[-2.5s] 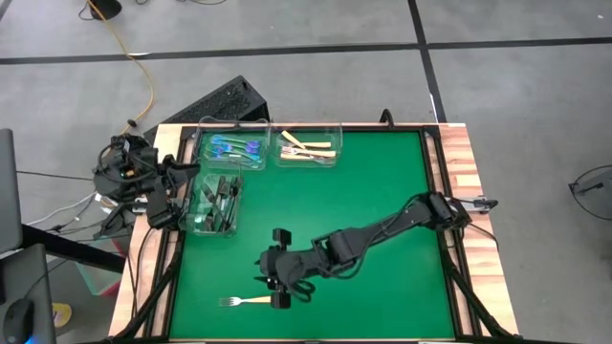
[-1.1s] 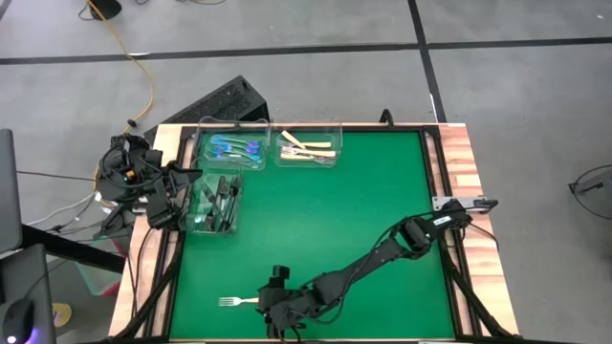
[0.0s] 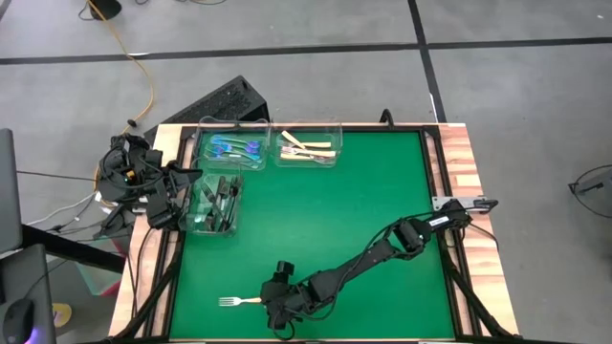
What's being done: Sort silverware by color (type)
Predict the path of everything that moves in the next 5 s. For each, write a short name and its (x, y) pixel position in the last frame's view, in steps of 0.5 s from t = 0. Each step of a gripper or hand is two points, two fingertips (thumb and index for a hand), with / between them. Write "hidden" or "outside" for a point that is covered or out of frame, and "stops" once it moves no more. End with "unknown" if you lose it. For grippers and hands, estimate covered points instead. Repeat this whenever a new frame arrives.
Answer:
fork with wooden handle: (247, 301) (247, 301) (251, 288) (253, 287) (257, 280) (261, 238) (274, 191) (303, 137) (329, 113) (353, 114) (362, 134)
robot's left gripper: (202, 172)/(202, 174) (202, 172)/(202, 174) (203, 172)/(202, 174) (202, 172)/(202, 174) (202, 171)/(202, 173) (202, 170)/(202, 172) (201, 168)/(201, 170) (201, 166)/(201, 168) (199, 161)/(199, 163) stops
robot's right gripper: (261, 304)/(265, 285) (266, 305)/(271, 288) (275, 298)/(276, 292) (272, 297)/(274, 293) (274, 284)/(275, 279) (281, 255)/(280, 251) (290, 188)/(290, 183) (322, 140)/(323, 135) (347, 115)/(348, 110) (371, 114)/(371, 109) (377, 146)/(378, 142)

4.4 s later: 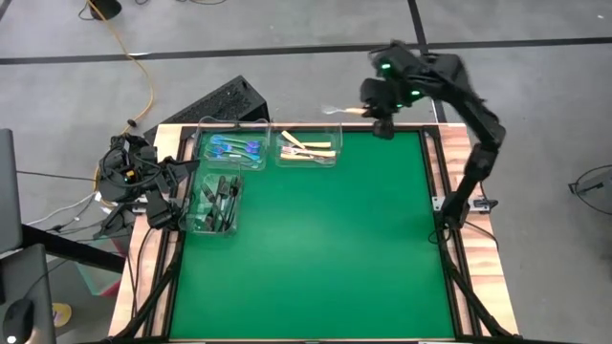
fork with wooden handle: (349, 110) (367, 132) (340, 144) (308, 131) (304, 137) (303, 140) stops
hand on the right: outside outside outside outside (366, 342)/(372, 332) (361, 342)/(367, 330) (353, 340)/(359, 322) (343, 337)/(352, 318) (338, 335)/(347, 314) (334, 333)/(342, 311) (334, 332)/(342, 308)
robot's right gripper: (362, 118)/(363, 113) (380, 140)/(382, 136) (348, 152)/(349, 149) (312, 136)/(313, 132) (314, 141)/(314, 138) (314, 145)/(314, 142) (319, 147)/(319, 143) (319, 147)/(320, 143) (316, 144)/(317, 141) stops

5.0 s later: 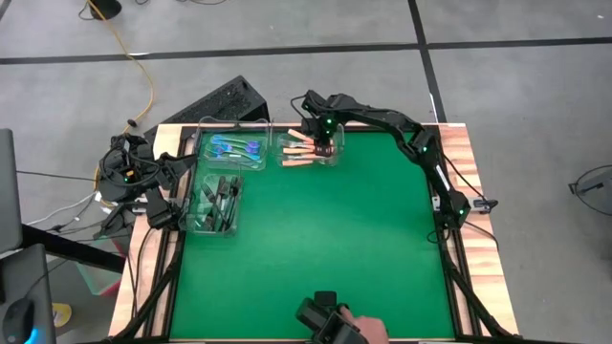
robot's left gripper: (196, 155)/(197, 157) (196, 155)/(197, 157) (198, 159)/(198, 160) (204, 183)/(202, 184) (193, 184)/(188, 185) (181, 178)/(176, 179) (181, 178)/(177, 180) (194, 192)/(191, 194) (203, 196)/(201, 198) (209, 197)/(208, 199) (210, 186)/(210, 187)
robot's right gripper: (316, 148)/(316, 139) (309, 133)/(310, 123) (319, 114)/(319, 102) (349, 137)/(347, 126) (370, 140)/(366, 128) (367, 141)/(366, 129) (389, 165)/(386, 152) (386, 161)/(387, 151) (393, 171)/(392, 162) (392, 173)/(392, 165) (389, 176)/(389, 168)

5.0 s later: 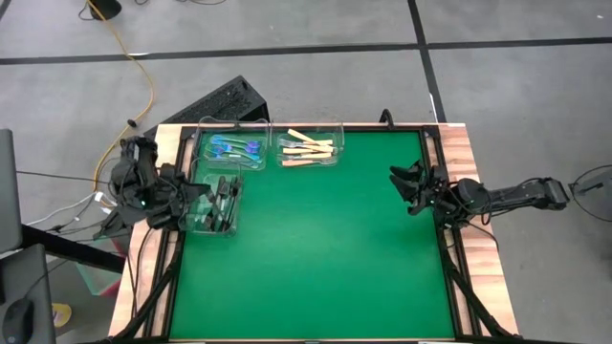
robot's left gripper: (210, 186)/(210, 187) (214, 193)/(214, 193) (214, 193)/(214, 193) (217, 224)/(217, 224) (216, 218)/(216, 218) (198, 255)/(198, 255) (197, 252)/(197, 252) (212, 242)/(212, 242) (222, 233)/(222, 233) (229, 228)/(229, 228) (231, 227)/(231, 227)
robot's right gripper: (389, 176)/(389, 168) (388, 178)/(388, 169) (379, 189)/(380, 180) (377, 195)/(378, 186) (378, 194)/(379, 184) (378, 195)/(379, 185) (378, 198)/(379, 186) (377, 199)/(378, 187) (376, 200)/(377, 189) stops

